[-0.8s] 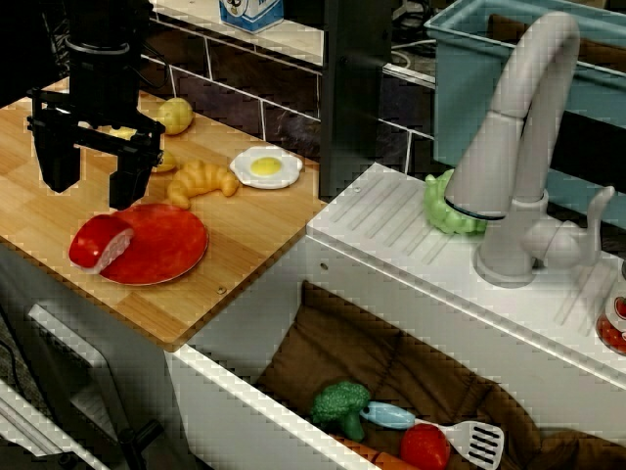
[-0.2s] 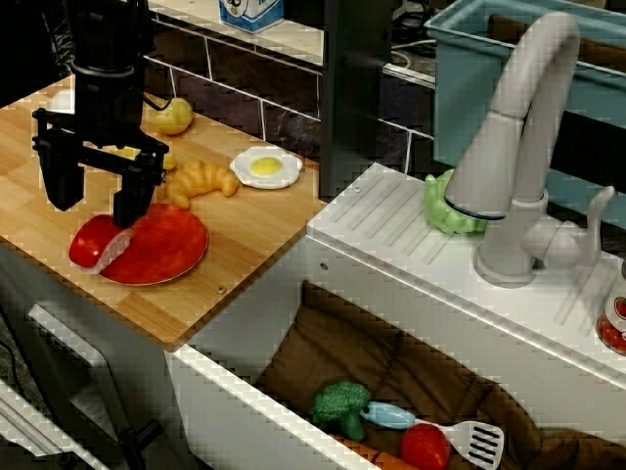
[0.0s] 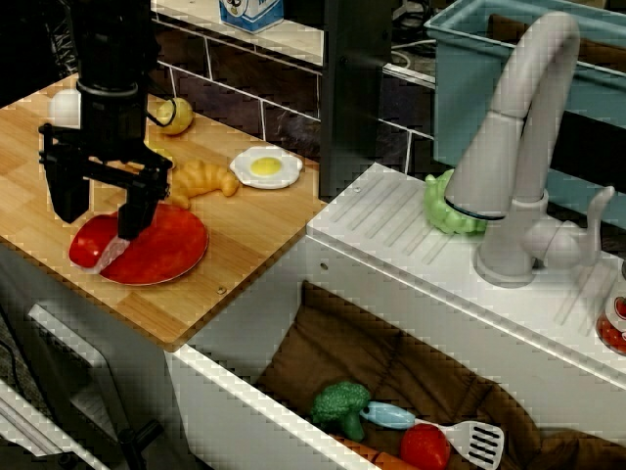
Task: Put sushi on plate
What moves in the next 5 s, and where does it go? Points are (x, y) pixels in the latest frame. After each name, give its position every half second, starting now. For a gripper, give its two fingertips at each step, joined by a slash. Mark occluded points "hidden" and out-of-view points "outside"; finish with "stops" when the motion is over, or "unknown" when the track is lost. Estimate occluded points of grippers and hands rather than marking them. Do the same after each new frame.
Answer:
red and white sushi: (100, 244) (100, 244) (96, 242) (88, 241) (92, 231) (101, 155) (94, 141) (92, 157) (92, 185) (91, 214) (91, 243)
red plate: (148, 244) (148, 244) (145, 243) (138, 245) (134, 248) stops
black robot gripper: (71, 218)/(128, 237) (64, 226)/(121, 245) (56, 236)/(112, 256) (54, 245)/(104, 263) (64, 236)/(111, 251) (73, 157)/(125, 172) (65, 144)/(117, 159) (61, 163)/(112, 178) (60, 186)/(111, 203) (57, 209)/(110, 228) (55, 232)/(109, 252)

